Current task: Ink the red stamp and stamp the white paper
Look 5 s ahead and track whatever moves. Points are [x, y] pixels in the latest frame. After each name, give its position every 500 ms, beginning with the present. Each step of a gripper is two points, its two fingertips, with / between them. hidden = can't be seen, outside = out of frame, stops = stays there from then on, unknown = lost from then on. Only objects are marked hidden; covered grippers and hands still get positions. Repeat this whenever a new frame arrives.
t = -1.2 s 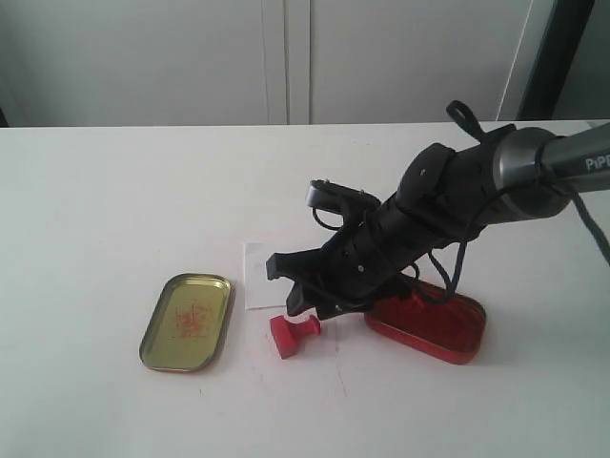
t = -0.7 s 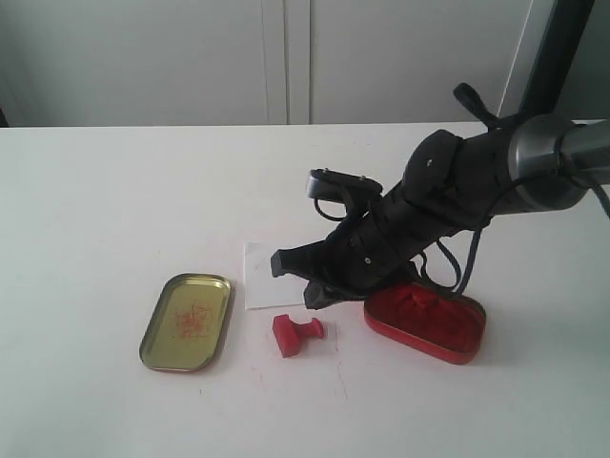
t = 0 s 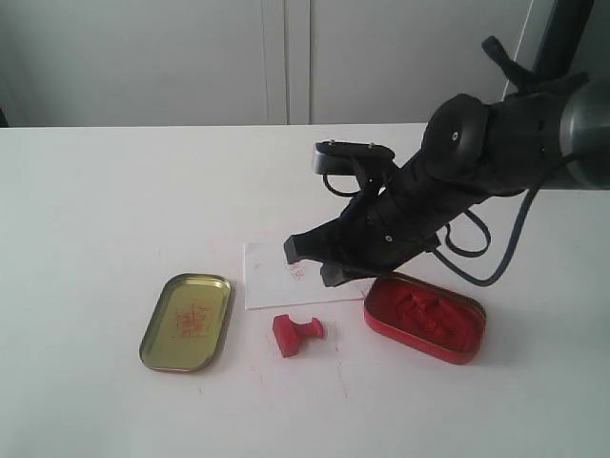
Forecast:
robot's right gripper: [324, 280]/[324, 280] [391, 266]/[391, 266] [478, 258]/[478, 258] [542, 244]/[542, 244] [565, 231]/[565, 231] [602, 247]/[602, 247] outside outside outside stops

